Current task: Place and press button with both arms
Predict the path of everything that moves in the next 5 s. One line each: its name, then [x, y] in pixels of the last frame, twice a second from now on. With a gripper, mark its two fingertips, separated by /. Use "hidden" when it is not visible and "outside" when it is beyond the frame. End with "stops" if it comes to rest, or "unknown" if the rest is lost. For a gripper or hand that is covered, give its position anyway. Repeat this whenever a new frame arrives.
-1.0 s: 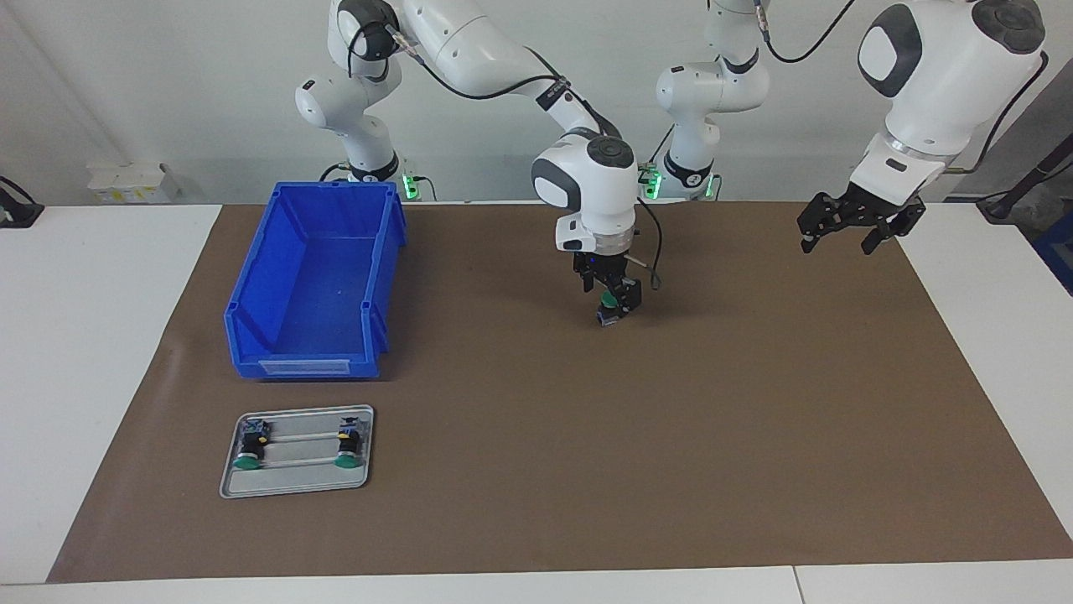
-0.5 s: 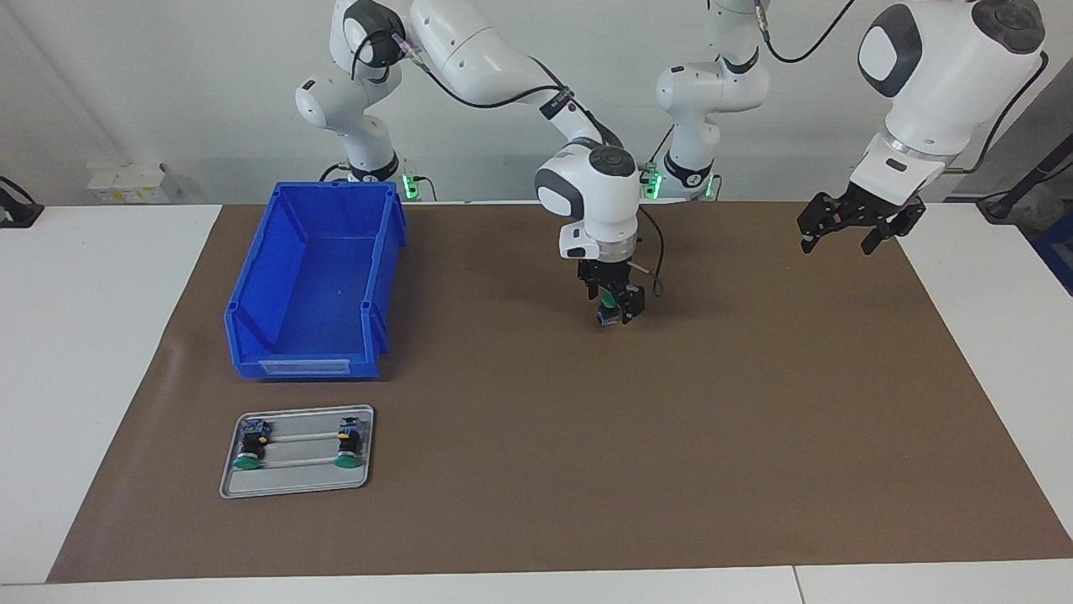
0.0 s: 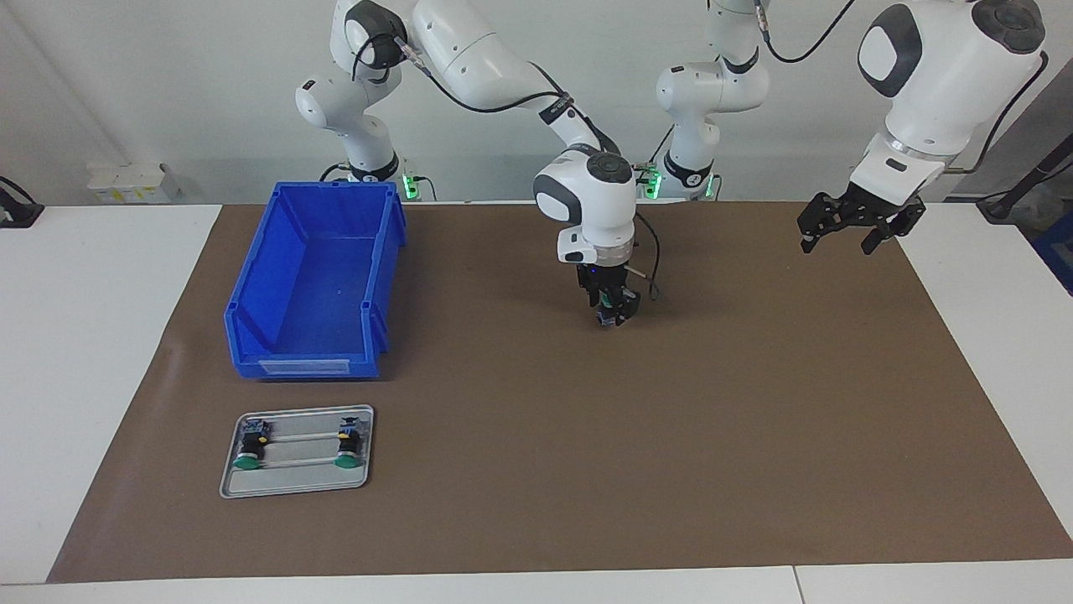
green-capped push button: [607, 312] [607, 312] [485, 307] [359, 302] [286, 304] [308, 315] [321, 318] stops
robot's right gripper: [594, 307]/[618, 324] [600, 316]/[612, 324] [521, 293]/[537, 301] [342, 280]/[362, 285] [285, 315]/[303, 317] [309, 322]/[326, 322] [317, 324]/[334, 325] [287, 313]/[331, 314] [229, 246]/[282, 247] [190, 216]/[250, 223] [203, 222]/[263, 228]

